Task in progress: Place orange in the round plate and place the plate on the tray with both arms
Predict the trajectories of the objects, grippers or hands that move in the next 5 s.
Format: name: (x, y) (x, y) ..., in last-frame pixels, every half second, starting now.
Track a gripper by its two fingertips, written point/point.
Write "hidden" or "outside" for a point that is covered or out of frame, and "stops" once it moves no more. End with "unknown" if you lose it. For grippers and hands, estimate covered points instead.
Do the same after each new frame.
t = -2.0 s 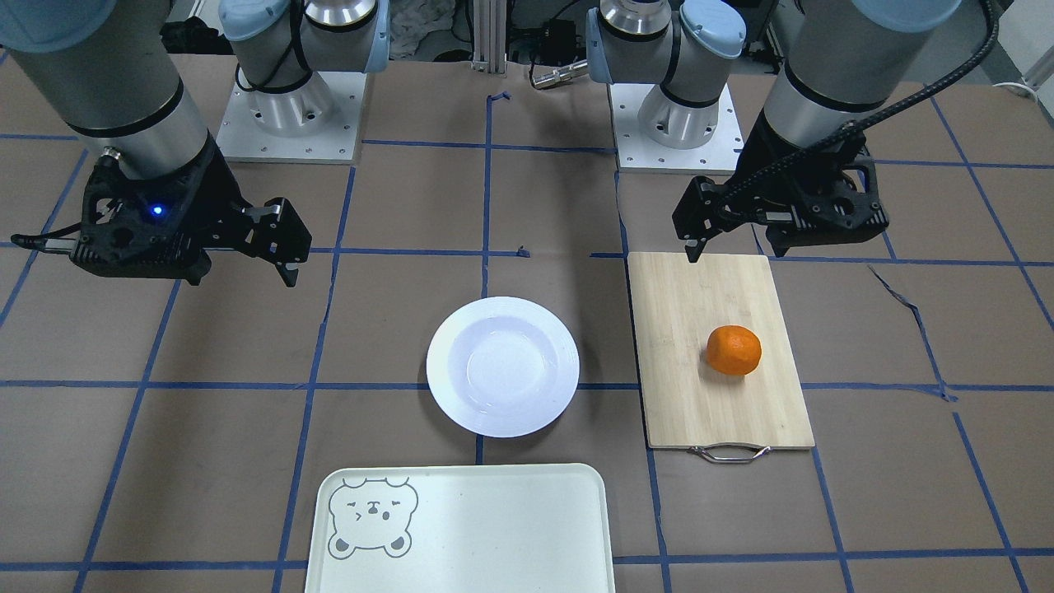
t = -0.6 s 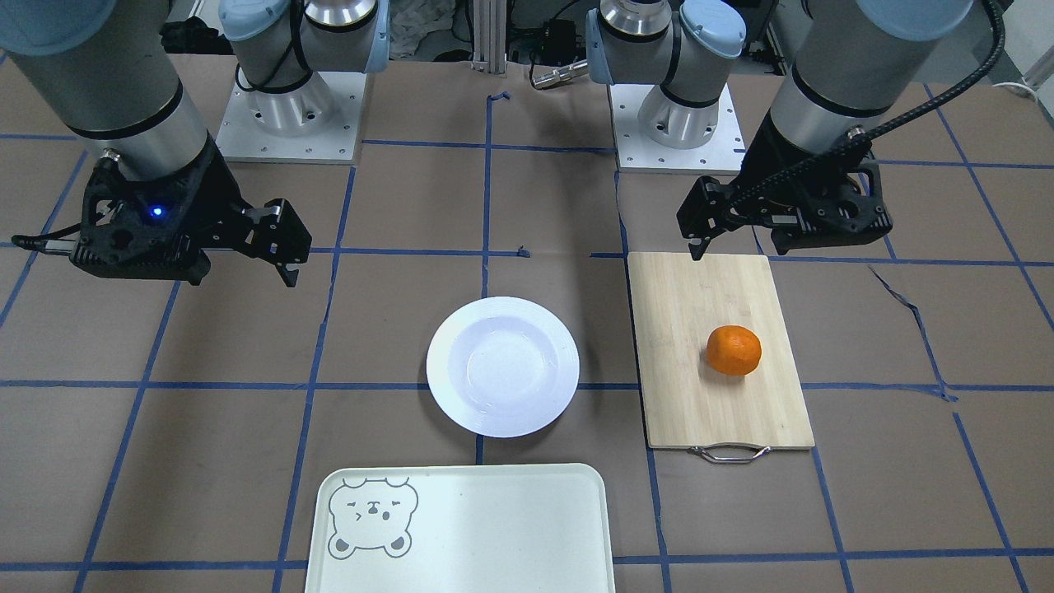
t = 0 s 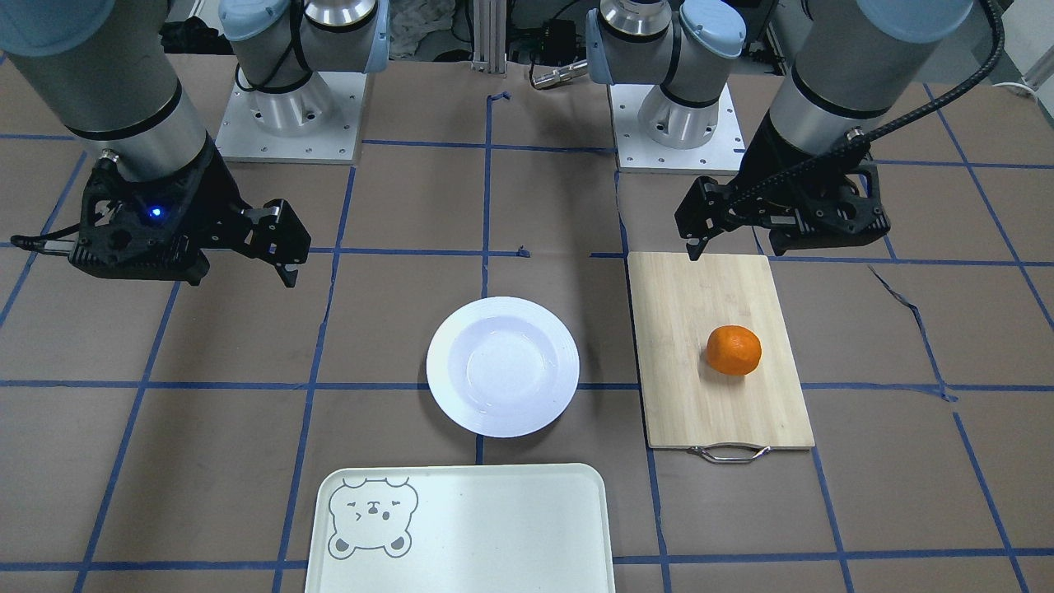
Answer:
orange: (733, 351) (733, 351) (733, 351) (733, 351) (733, 351) (733, 351) (736, 353) (739, 354) (686, 376) (619, 397) (525, 384)
robot's left gripper: (771, 249)/(694, 254) (769, 248)/(693, 251) (788, 263)/(714, 262) (817, 288)/(749, 277) (788, 318)/(728, 309) (772, 342)/(716, 333) (762, 351)/(713, 343) (758, 354)/(717, 348) (745, 381)/(700, 379) (646, 391)/(598, 389) (550, 377)/(503, 374)

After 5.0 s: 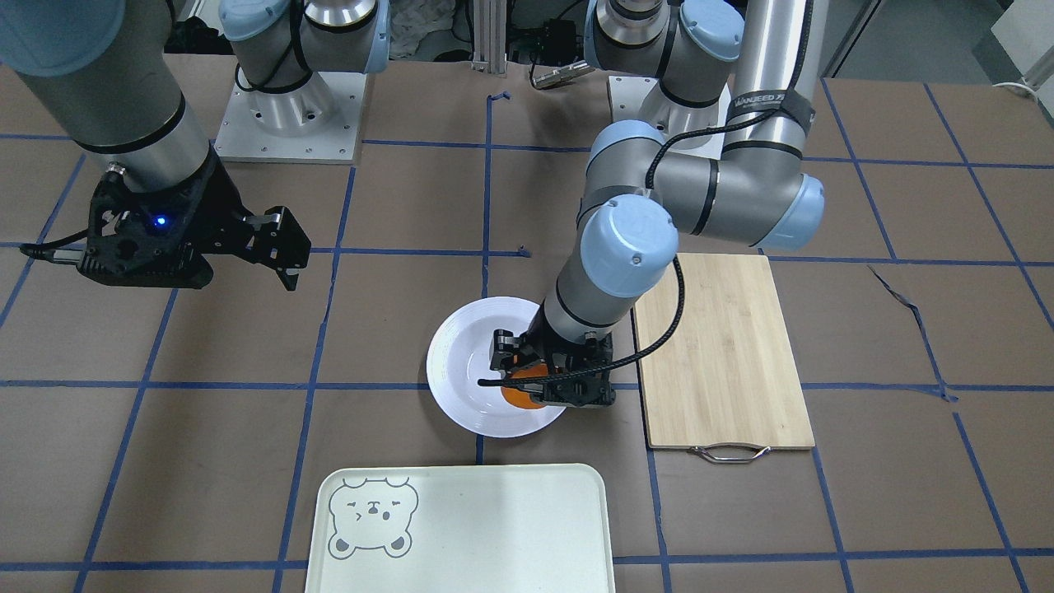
orange: (525, 384) (505, 375) (505, 378) (508, 383) (509, 384) (509, 384) (509, 384) (509, 384) (510, 384) (515, 387) (520, 389)
robot's left gripper: (550, 377)/(503, 374) (539, 365)/(486, 363) (566, 363)/(502, 364) (688, 331)/(616, 339) (781, 268)/(713, 288) (768, 250)/(698, 269) (767, 245)/(693, 261) (781, 236)/(702, 242) stops
robot's right gripper: (289, 283)/(204, 280) (289, 283)/(204, 280) (289, 300)/(205, 298) (355, 356)/(287, 358) (429, 381)/(374, 381) (457, 375)/(406, 376) (469, 370)/(419, 372) (468, 369)/(424, 369) (471, 367)/(437, 368) (478, 367)/(448, 367) (471, 369)/(458, 369)

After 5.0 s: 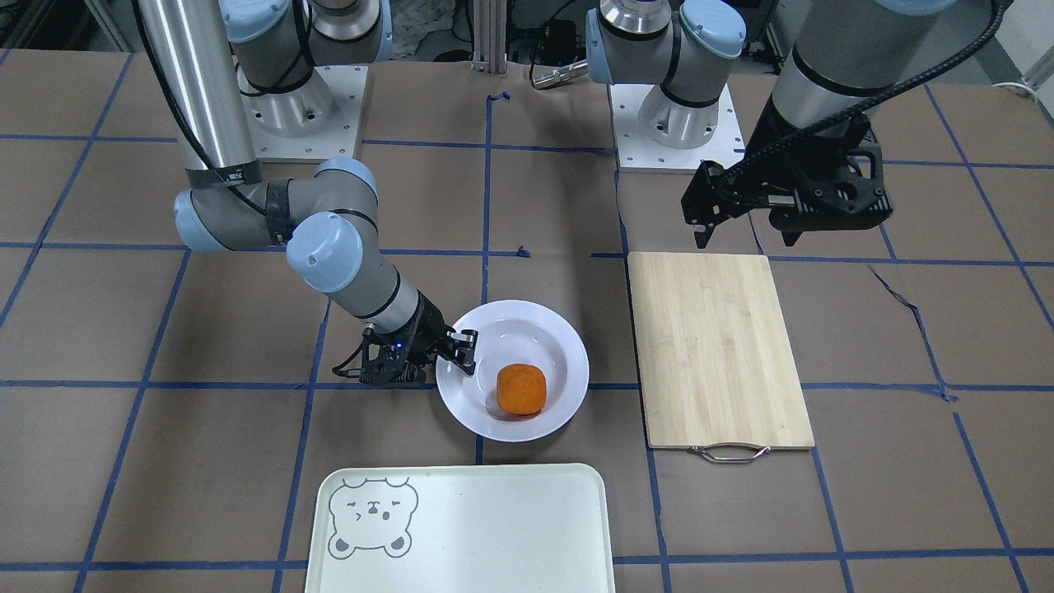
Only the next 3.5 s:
orange: (520, 389) (505, 423) (489, 457) (476, 493) (474, 539) (471, 586) stops
white round plate: (512, 371) (498, 403) (484, 435) (472, 469) (471, 511) (470, 554) stops
robot's right gripper: (471, 369)/(458, 369) (464, 374)/(459, 374) (444, 389)/(441, 389) (422, 467)/(419, 466) (416, 549)/(413, 549) (414, 558)/(398, 553) (380, 561)/(321, 549) (311, 462)/(231, 454)

